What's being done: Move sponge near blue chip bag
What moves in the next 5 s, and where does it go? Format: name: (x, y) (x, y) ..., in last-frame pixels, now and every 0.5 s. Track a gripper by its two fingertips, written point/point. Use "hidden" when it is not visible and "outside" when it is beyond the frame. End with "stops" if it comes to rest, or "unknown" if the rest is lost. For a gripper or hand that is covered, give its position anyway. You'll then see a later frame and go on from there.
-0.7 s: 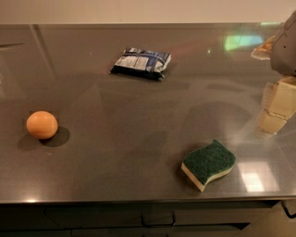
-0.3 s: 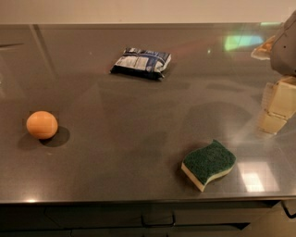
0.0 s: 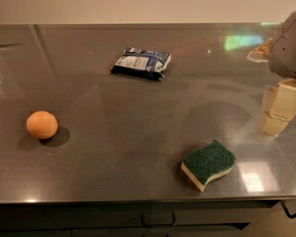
green and yellow sponge: (208, 165) (208, 165) (208, 165) (208, 165) (208, 165) (206, 160) (204, 156) (194, 131) (180, 106) (172, 90) (166, 82)
robot gripper with cream fingers: (248, 58)/(265, 138) (230, 82)/(259, 164) (214, 105)/(251, 186) (202, 122)/(243, 201) (198, 136)/(230, 198) (197, 137)/(219, 183) (196, 139)/(209, 168) (188, 116)/(196, 143) (177, 94)/(181, 117) (169, 80)/(171, 100) (165, 73)/(165, 91)

